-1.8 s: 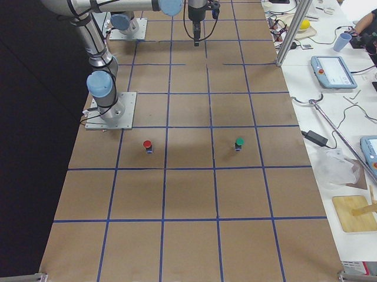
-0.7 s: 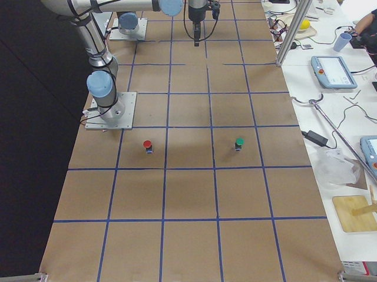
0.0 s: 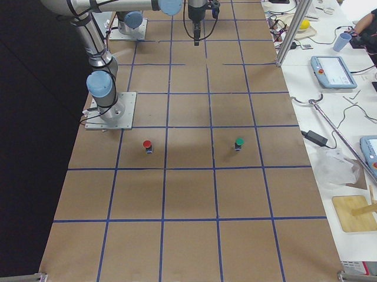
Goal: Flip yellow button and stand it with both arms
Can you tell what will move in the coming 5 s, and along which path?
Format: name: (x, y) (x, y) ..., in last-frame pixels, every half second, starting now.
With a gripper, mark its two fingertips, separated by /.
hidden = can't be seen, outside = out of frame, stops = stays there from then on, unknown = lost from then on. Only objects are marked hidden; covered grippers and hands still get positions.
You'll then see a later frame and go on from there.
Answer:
robot's left gripper: outside outside outside/(195, 4) (198, 1)/(193, 5) (198, 3)/(195, 5) (202, 2)/(200, 4) (204, 2)/(202, 4) (202, 8)/(201, 7) (203, 5)/(203, 1) (202, 4)/outside (199, 2)/outside
robot's right gripper: (196, 34)/(197, 46) (196, 34)/(197, 46) (196, 34)/(197, 46) (196, 34)/(196, 46) (196, 34)/(196, 46) (196, 34)/(196, 46) (196, 34)/(196, 46) (197, 35)/(197, 47) (202, 26)/(198, 43) (202, 2)/(194, 20) outside/(194, 13)

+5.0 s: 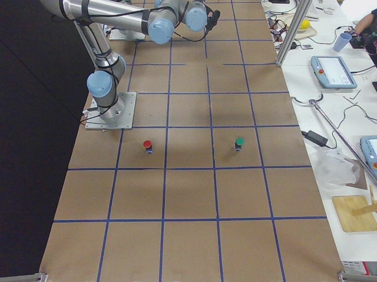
robot's left gripper: (199, 2)/outside outside outside outside outside outside outside outside (201, 2)/outside (204, 5)/outside (206, 0)/(206, 2)
robot's right gripper: outside/(194, 13) outside/(193, 12) outside/(194, 10) outside/(196, 8) outside/(196, 7) outside/(197, 6) outside/(198, 4) outside/(198, 4) (203, 2)/(200, 10) (196, 25)/(196, 33) (187, 51)/(190, 57)

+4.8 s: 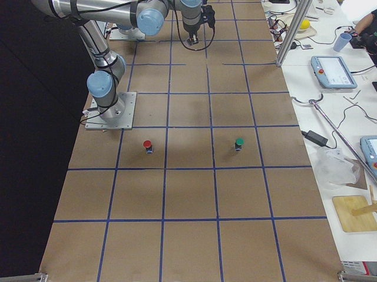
yellow push button: (191, 41) (186, 65) (184, 89) (187, 111) (190, 131) (192, 135) (194, 139) (195, 143) stops
robot's left gripper: (206, 3)/(206, 2) outside outside outside stops
robot's right gripper: (190, 43)/(192, 49) (183, 73)/(188, 78) (183, 102)/(190, 105) (188, 120)/(195, 119) (187, 130)/(193, 125) (187, 141)/(193, 136) (190, 141)/(195, 136) (190, 142)/(197, 136) (191, 143)/(207, 133) (206, 115)/(224, 106) (209, 81)/(228, 77)

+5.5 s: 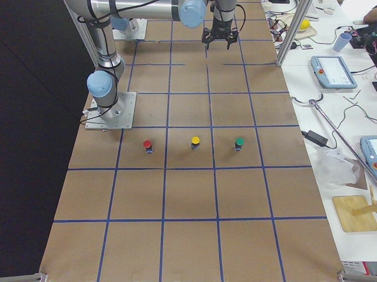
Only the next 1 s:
robot's right gripper: (208, 49)/(227, 49) (202, 33)/(219, 38) (201, 26)/(213, 36)

